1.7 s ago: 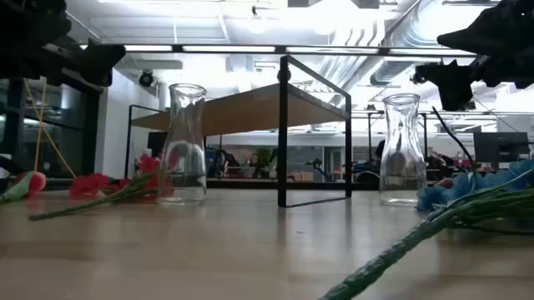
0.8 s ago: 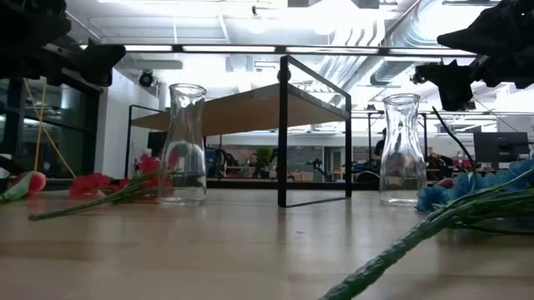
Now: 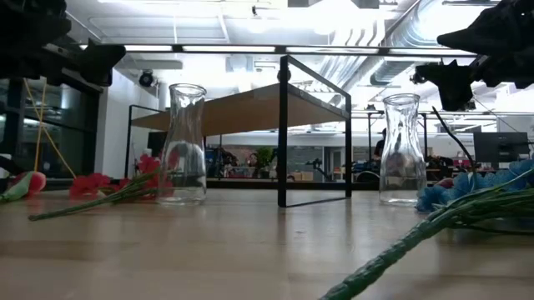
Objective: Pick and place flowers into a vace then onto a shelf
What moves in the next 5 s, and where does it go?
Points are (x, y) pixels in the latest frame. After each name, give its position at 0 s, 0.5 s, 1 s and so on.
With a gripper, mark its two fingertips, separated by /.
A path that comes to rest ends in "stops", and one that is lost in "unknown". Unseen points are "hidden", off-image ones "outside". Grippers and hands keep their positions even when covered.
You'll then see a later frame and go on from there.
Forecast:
robot's left gripper: (126, 46)/(65, 12) (125, 45)/(65, 12) (125, 32)/outside outside outside outside outside outside outside outside outside
robot's right gripper: (437, 42)/(416, 68) (437, 42)/(416, 68) (437, 42)/(416, 68) outside outside outside outside outside/(459, 1) (463, 40)/(487, 52) (469, 85)/(500, 92) (469, 130)/(508, 136)

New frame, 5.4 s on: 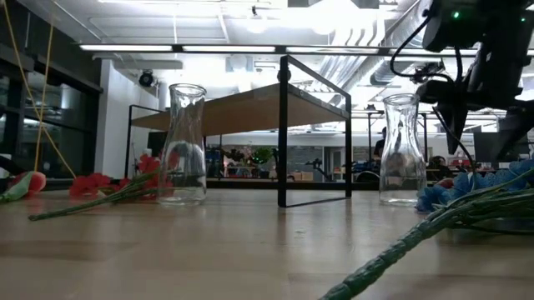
pink tulip: (461, 188) (461, 188) (461, 188) (461, 188) (461, 188) (461, 188) (461, 188) (458, 187) (455, 185) (444, 169) (429, 132)
robot's right gripper: (450, 155)/(488, 162) (442, 165)/(480, 170) (450, 186)/(488, 186) (442, 196)/(480, 195) (442, 197)/(478, 196) (447, 196)/(472, 196) (451, 196)/(467, 196) (458, 195)/(459, 195) (453, 194)/(454, 194) (436, 171)/(436, 172) (418, 132)/(418, 132)

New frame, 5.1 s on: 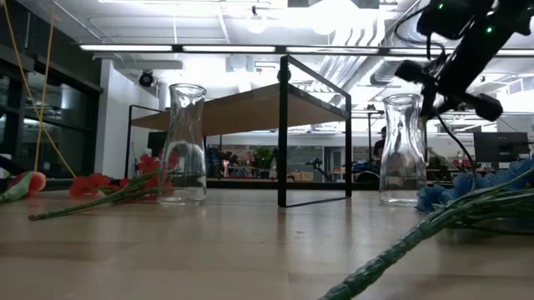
pink tulip: (426, 124) (419, 78) (409, 54) (400, 29) (390, 4) (418, 3) (457, 2) (442, 7) (415, 14) (393, 19) (383, 24)
robot's right gripper: (414, 123)/(415, 123) (403, 87)/(403, 87) (394, 37)/(394, 37) outside outside outside outside outside outside outside outside

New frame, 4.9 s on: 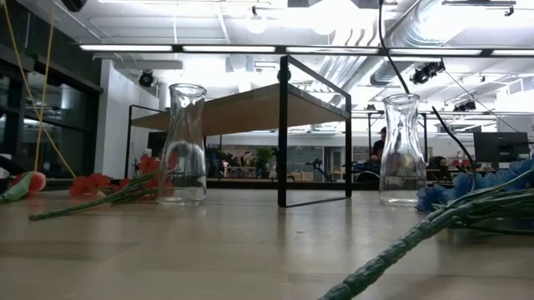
pink tulip: (384, 22) (380, 28) (379, 33) (378, 36) (381, 45) (386, 70) (386, 83) (386, 98) (382, 102) stops
robot's right gripper: outside outside outside outside outside outside (355, 2)/(360, 7) (364, 19)/(372, 28) (401, 14)/(404, 27) outside outside

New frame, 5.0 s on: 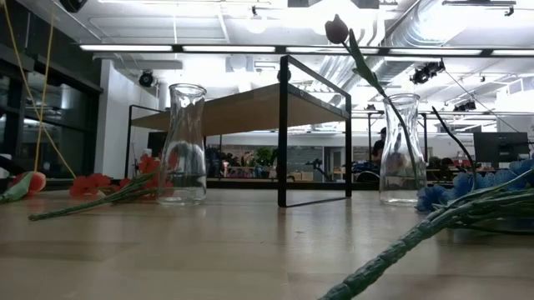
robot's right gripper: outside outside outside outside outside outside/(507, 45) (484, 45)/(445, 73) (459, 62)/(428, 86) (459, 62)/(429, 87) (478, 45)/(424, 96) (488, 50)/(417, 93)

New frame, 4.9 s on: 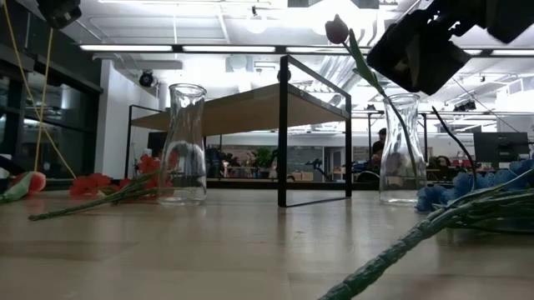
blue flower bunch: (463, 215) (461, 215) (458, 214) (449, 210) (439, 206) (430, 203) (430, 205) (434, 207) (436, 197) (425, 109) (415, 35)
robot's right gripper: (499, 33)/(425, 86) (480, 137)/(412, 159) (520, 122)/(428, 148) outside/(451, 194) (498, 211)/(421, 214) (447, 178)/(387, 183) (438, 221)/(383, 216) (431, 237)/(399, 233) (423, 212)/(418, 212) (371, 110)/(370, 110) (340, 15)/(339, 15)

